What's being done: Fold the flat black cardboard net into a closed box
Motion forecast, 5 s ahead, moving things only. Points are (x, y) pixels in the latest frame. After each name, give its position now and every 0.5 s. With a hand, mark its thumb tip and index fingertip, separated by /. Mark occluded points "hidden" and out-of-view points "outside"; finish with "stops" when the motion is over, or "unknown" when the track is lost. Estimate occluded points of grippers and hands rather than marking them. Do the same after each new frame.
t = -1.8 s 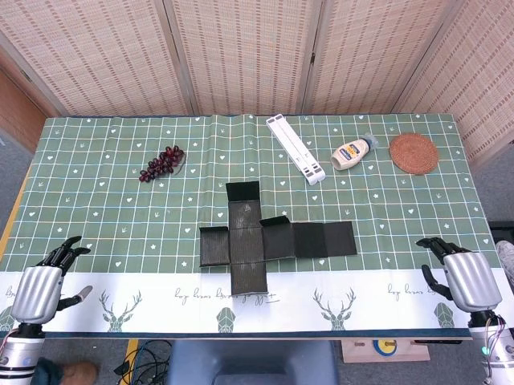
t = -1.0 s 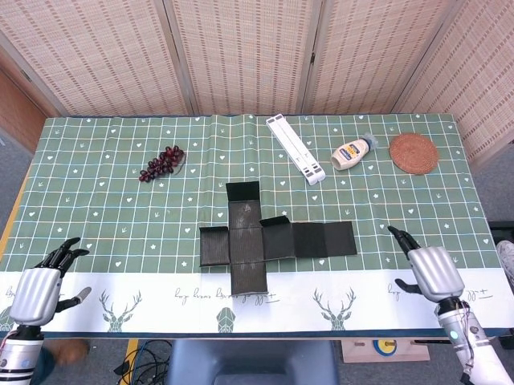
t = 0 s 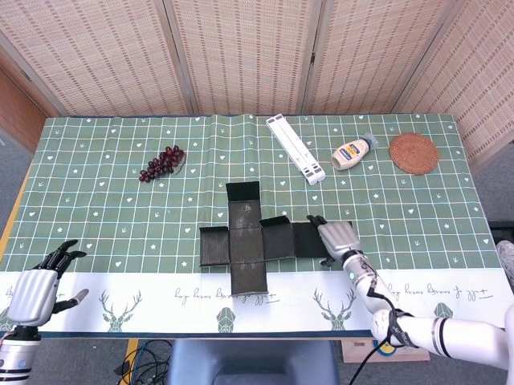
black cardboard box net: (263, 239) (262, 237) (260, 234) (257, 228) (257, 229) (258, 229) (260, 230) (263, 233) (264, 238) (262, 243) (260, 248)
left robot hand: (88, 290)/(86, 254) (95, 284)/(95, 248) (110, 273)/(114, 236) (152, 249)/(166, 209) (169, 243)/(187, 200) (186, 243)/(203, 200) (206, 252)/(220, 203) (221, 262)/(233, 208) (229, 268)/(243, 213) (233, 274)/(245, 221) (237, 282)/(249, 231)
right robot hand: (321, 263)/(308, 217) (313, 258)/(299, 216) (306, 251)/(290, 213) (301, 240)/(282, 203) (303, 242)/(281, 204) (304, 243)/(281, 204) (300, 243)/(276, 206) (293, 243)/(270, 209) (286, 244)/(264, 215) (281, 248)/(258, 224) (276, 252)/(252, 231)

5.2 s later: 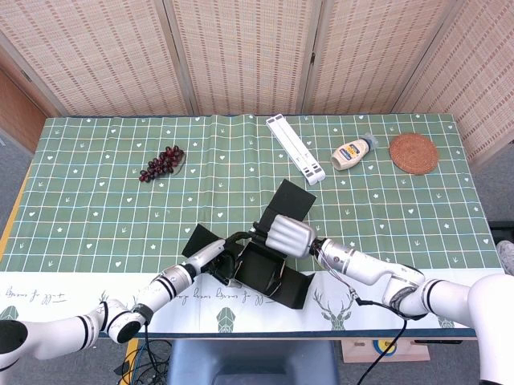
black cardboard box net: (259, 249) (258, 254) (257, 257) (250, 246) (232, 228) (211, 213) (208, 214) (206, 221) (210, 225) stops
left robot hand: (239, 286)/(251, 235) (239, 290)/(248, 245) (239, 290)/(243, 247) (233, 283)/(233, 239) (218, 267)/(210, 226) (200, 255)/(189, 215) (199, 257)/(187, 216) (197, 265)/(186, 222) (202, 268)/(194, 224) (205, 269)/(197, 225) (205, 270)/(198, 225)
right robot hand: (275, 253)/(250, 233) (271, 255)/(243, 234) (270, 255)/(238, 231) (283, 246)/(253, 219) (312, 236)/(286, 201) (321, 244)/(306, 205) (284, 249)/(268, 210) (266, 250)/(239, 216) (253, 250)/(224, 221) (251, 250)/(223, 222) (251, 256)/(223, 231)

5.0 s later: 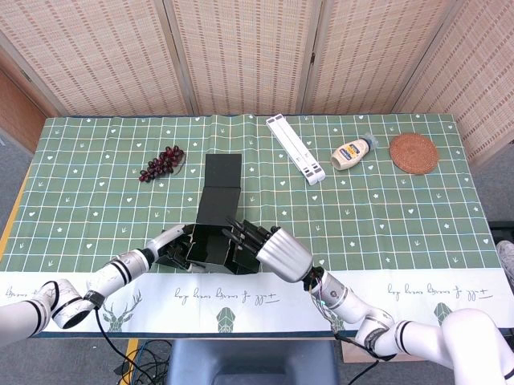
black cardboard box net: (214, 226) (220, 231) (222, 234) (224, 237) (227, 241) (229, 243) (230, 244) (230, 245) (231, 247) (233, 249) (236, 247)
left robot hand: (205, 270)/(198, 225) (204, 273)/(203, 228) (205, 275)/(205, 230) (208, 278)/(210, 233) (211, 282)/(214, 236) (214, 284)/(218, 239) (216, 285)/(219, 240) (217, 286)/(221, 240) (219, 288)/(222, 243) (221, 289)/(224, 244) (221, 285)/(229, 237)
right robot hand: (251, 256)/(223, 231) (252, 259)/(225, 235) (248, 263)/(219, 242) (242, 265)/(212, 245) (240, 267)/(211, 249) (240, 269)/(215, 251) (241, 272)/(225, 258) (242, 275)/(229, 264) (244, 279)/(235, 271) (246, 281)/(238, 273) (255, 274)/(236, 259)

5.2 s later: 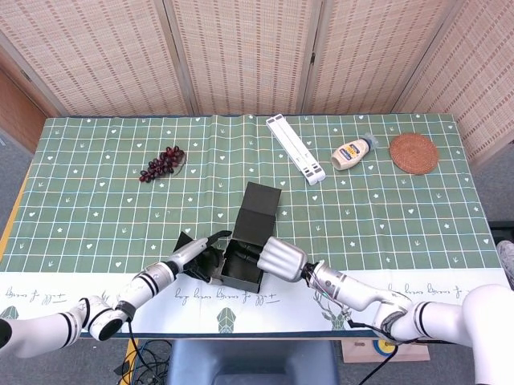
black cardboard box net: (238, 245) (239, 245) (233, 244) (214, 241) (214, 241) (212, 243) (207, 241) (244, 208) (257, 201) (254, 205) (242, 213)
left robot hand: (221, 283)/(231, 233) (202, 274)/(211, 221) (185, 273)/(192, 216) (180, 276)/(186, 219) (182, 279)/(187, 222) (179, 278)/(184, 220) (167, 269)/(167, 207) (152, 244)/(140, 186) (172, 238)/(158, 186) (199, 243)/(189, 193) (217, 252)/(214, 202)
right robot hand: (259, 270)/(235, 253) (285, 261)/(260, 242) (291, 263)/(265, 239) (264, 253)/(241, 224) (268, 269)/(248, 222) (249, 274)/(236, 226) (237, 272)/(230, 226) (263, 246)/(274, 201) (269, 244)/(286, 199) (264, 251)/(281, 205) (253, 259)/(265, 212)

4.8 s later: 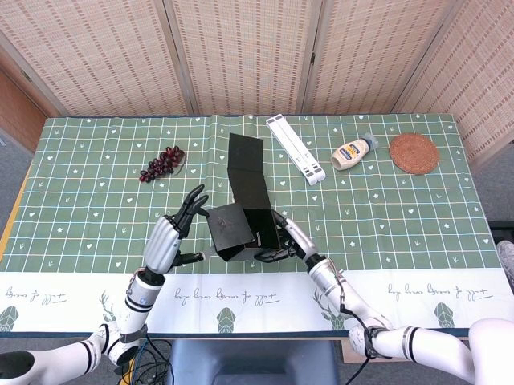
black cardboard box net: (247, 210) (235, 217) (233, 221) (231, 224) (231, 226) (231, 229) (231, 231) stops
left robot hand: (215, 250)/(208, 197) (220, 254)/(224, 211) (221, 254)/(230, 212) (220, 255)/(231, 223) (218, 261)/(230, 229) (221, 262)/(235, 234) (221, 265)/(233, 240) (222, 270)/(230, 247) (223, 270)/(234, 248) stops
right robot hand: (255, 257)/(270, 210) (248, 262)/(258, 214) (246, 263)/(253, 217) (247, 265)/(251, 220) (247, 268)/(251, 223) (247, 270)/(250, 225) (248, 271)/(249, 226) (249, 273)/(250, 228) stops

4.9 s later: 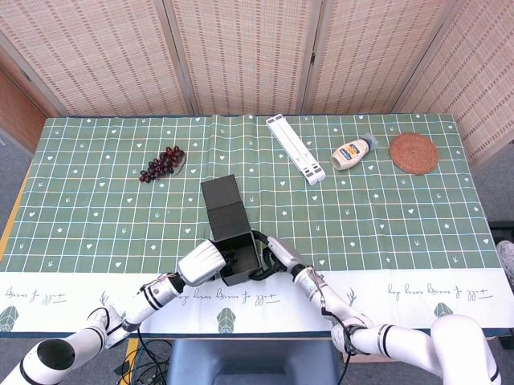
black cardboard box net: (232, 235) (237, 228) (239, 220) (241, 220) (242, 223) (243, 224) (243, 224) (243, 224) (239, 222) (238, 226) (243, 248)
left robot hand: (224, 272)/(234, 252) (222, 268)/(229, 245) (205, 267)/(219, 236) (192, 265)/(206, 225) (183, 270)/(194, 217) (195, 279)/(202, 224) (217, 276)/(219, 224) (231, 273)/(224, 224) (229, 271)/(220, 225) (224, 279)/(217, 230) (226, 291)/(223, 240)
right robot hand: (250, 277)/(251, 231) (252, 271)/(256, 225) (254, 262)/(258, 218) (256, 268)/(260, 220) (268, 265)/(269, 209) (286, 244)/(292, 182) (294, 241)/(302, 178) (301, 242)/(309, 181) (301, 243)/(307, 186) (279, 241)/(284, 188) (256, 229)/(252, 178)

